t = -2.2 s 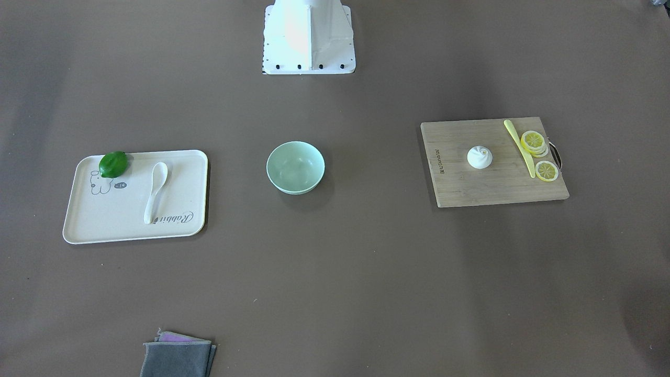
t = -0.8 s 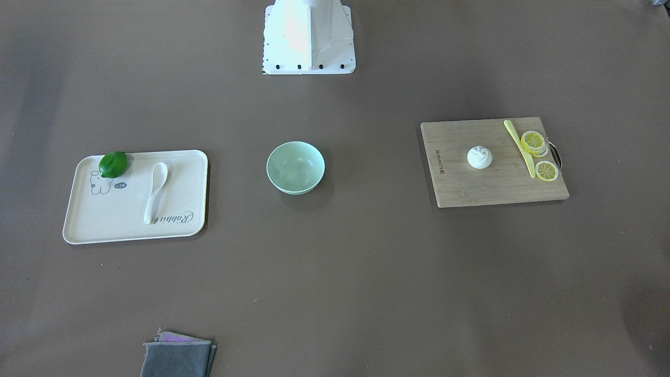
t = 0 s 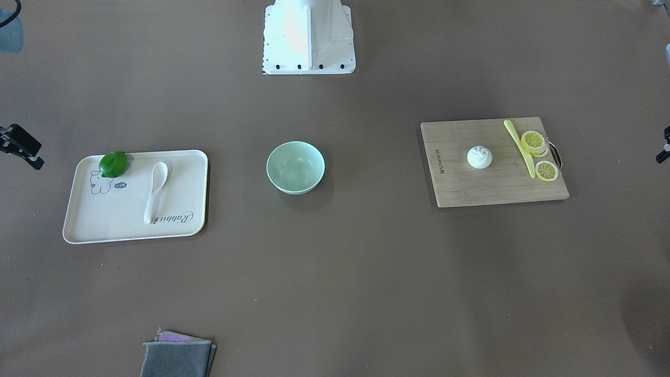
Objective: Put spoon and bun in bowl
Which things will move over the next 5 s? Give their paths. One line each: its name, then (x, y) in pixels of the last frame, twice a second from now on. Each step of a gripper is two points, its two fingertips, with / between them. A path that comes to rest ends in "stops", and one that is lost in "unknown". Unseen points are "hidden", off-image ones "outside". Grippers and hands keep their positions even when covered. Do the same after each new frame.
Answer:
white ceramic spoon: (156, 190) (156, 190) (156, 190) (156, 190) (156, 190) (156, 190) (159, 189) (203, 185) (248, 180) (288, 176) (290, 178)
robot's right gripper: (33, 164)/outside (125, 190)/(89, 187) (157, 196)/(125, 194) (162, 198)/(136, 196) (163, 202)/(141, 200) (160, 204)/(145, 203) (159, 204)/(153, 203) (181, 199)/(175, 197) (242, 180)/(236, 177) (284, 182)/(279, 178) (289, 187)/(275, 176)

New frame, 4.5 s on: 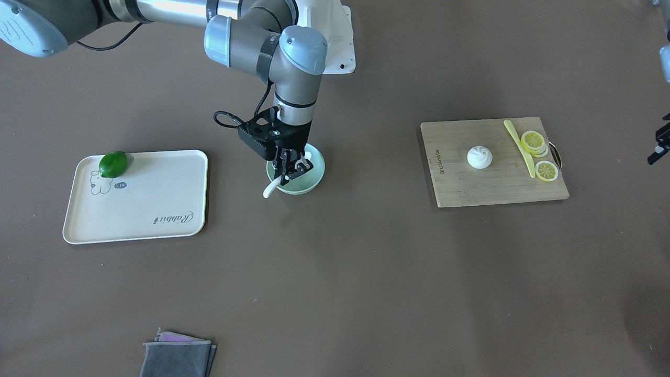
white steamed bun: (479, 157) (479, 157) (479, 157) (479, 157) (479, 157) (479, 157) (478, 157) (447, 161) (417, 165) (376, 166) (315, 163)
robot's left gripper: outside/(659, 148) outside/(659, 148) outside/(631, 149) (556, 173)/(521, 157) (502, 172)/(468, 158) (513, 162)/(480, 147) (504, 160)/(473, 145) (490, 159)/(471, 149) (451, 157)/(445, 153) (369, 160)/(365, 156) (297, 157)/(290, 152)
robot's right gripper: (282, 181)/(278, 178) (289, 186)/(277, 177) (265, 176)/(232, 159) (168, 172)/(125, 164) (44, 165)/outside outside outside outside outside outside outside

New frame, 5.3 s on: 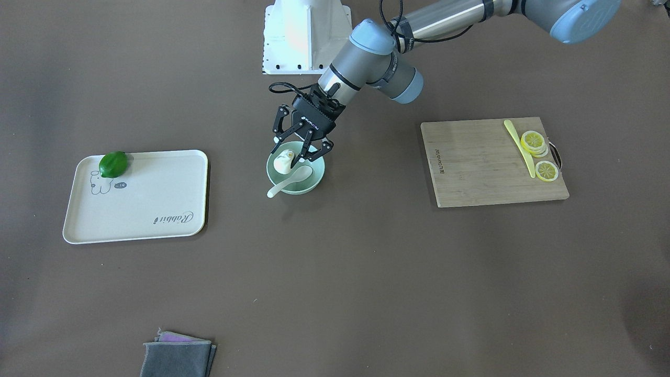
white steamed bun: (284, 161) (304, 160) stops
robot's left gripper: (291, 164)/(275, 151) (306, 170)/(275, 147) (328, 182)/(295, 162) (427, 192)/(390, 171) (598, 187)/(555, 163) outside/(654, 139) outside outside outside stops

